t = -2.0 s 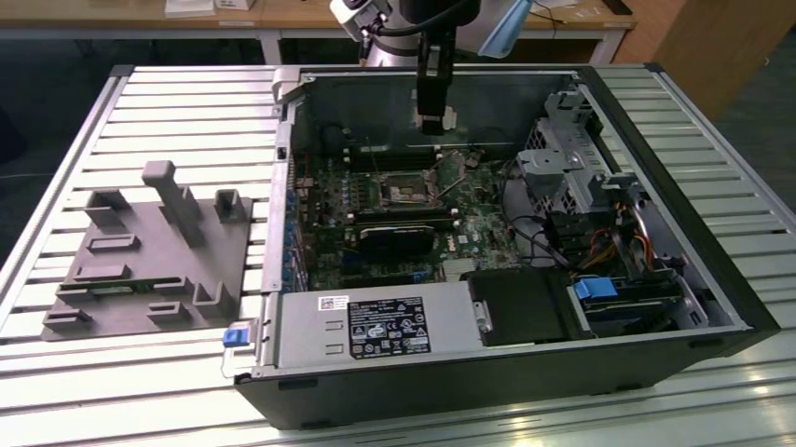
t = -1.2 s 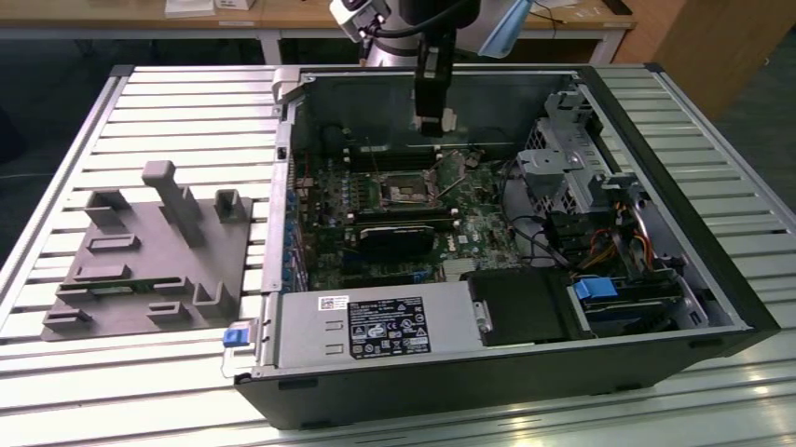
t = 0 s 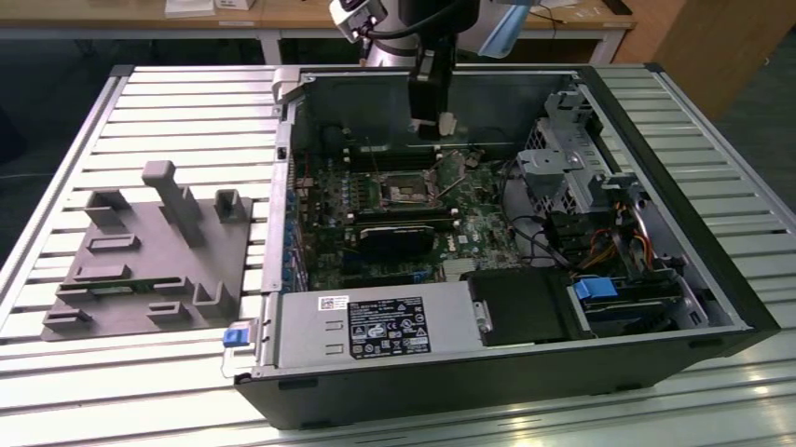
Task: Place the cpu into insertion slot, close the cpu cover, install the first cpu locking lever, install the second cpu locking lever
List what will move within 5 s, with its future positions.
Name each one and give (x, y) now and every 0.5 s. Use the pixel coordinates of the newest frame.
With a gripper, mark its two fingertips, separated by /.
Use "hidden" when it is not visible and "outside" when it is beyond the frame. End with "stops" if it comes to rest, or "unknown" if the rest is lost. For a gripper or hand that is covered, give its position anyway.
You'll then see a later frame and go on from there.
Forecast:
silver square CPU: (433, 122) (433, 124) (433, 126) (433, 128) (433, 130) (433, 132) (432, 134) (429, 137) (425, 139) (423, 143) (422, 148)
gripper: (427, 151)/(435, 127) (427, 153)/(435, 129) (428, 154)/(433, 130) (430, 156)/(431, 131) (431, 156)/(429, 131) (432, 157)/(427, 132) (433, 159)/(425, 135) (430, 161)/(422, 137) (426, 164)/(418, 140) (423, 167)/(417, 143) (422, 171)/(416, 148)

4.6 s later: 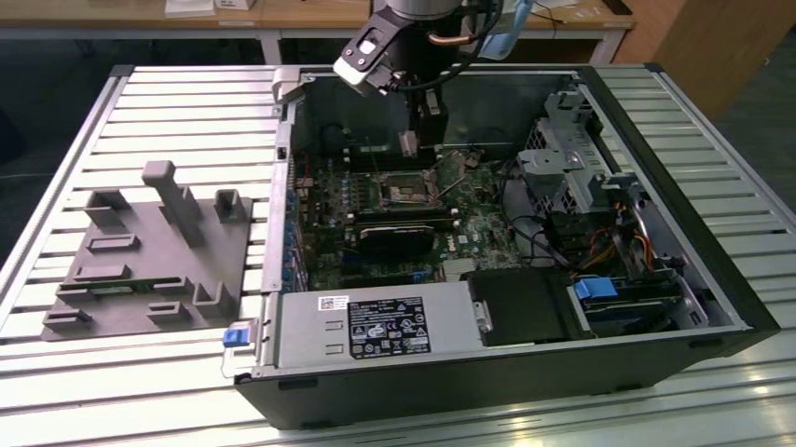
silver square CPU: (423, 144) (421, 149) (420, 153) (419, 156) (418, 159) (417, 162) (416, 166) (415, 170) (413, 174) (412, 177) (411, 180)
gripper: (423, 168)/(417, 144) (422, 172)/(416, 149) (421, 176)/(415, 153) (421, 179)/(415, 156) (420, 182)/(414, 159) (417, 185)/(412, 162) (417, 188)/(412, 165) (415, 192)/(410, 169) (414, 195)/(409, 173) stops

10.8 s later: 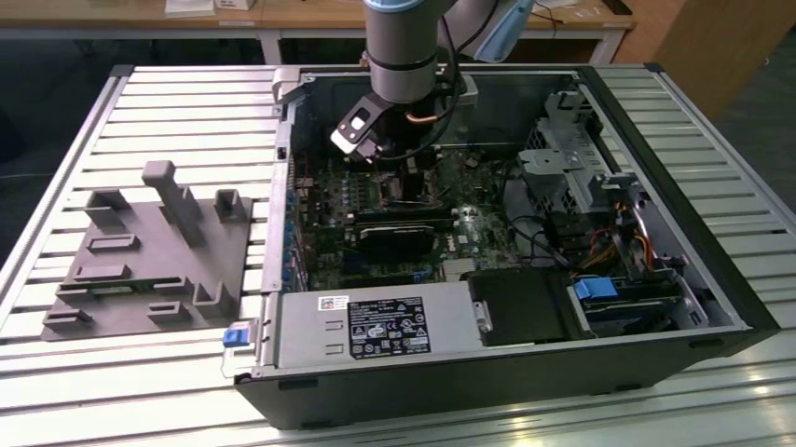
gripper: (409, 209)/(404, 184) (409, 207)/(404, 183) (409, 206)/(404, 181) (409, 202)/(405, 184) (408, 197)/(406, 188) (407, 193)/(407, 192) stops

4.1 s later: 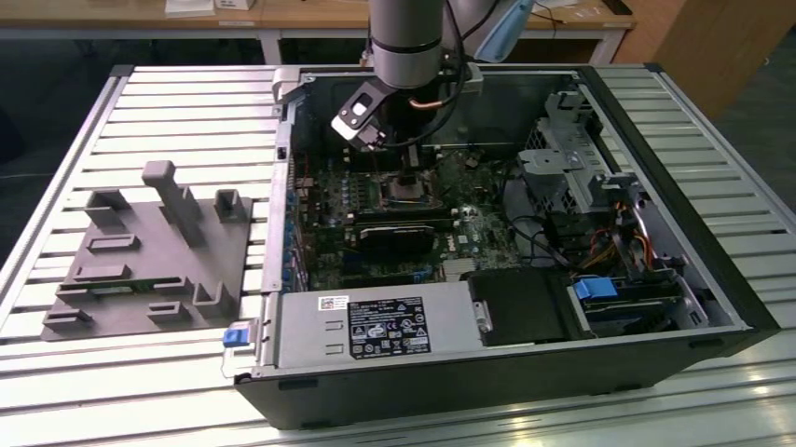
gripper: (407, 190)/(407, 189) (407, 189)/(407, 188) (408, 186)/(408, 186) (408, 181)/(408, 180) (408, 175)/(408, 174) (408, 177)/(408, 176) (409, 180)/(408, 179) (408, 180)/(408, 179) (408, 174)/(408, 173) (408, 168)/(408, 168) (409, 167)/(408, 166)

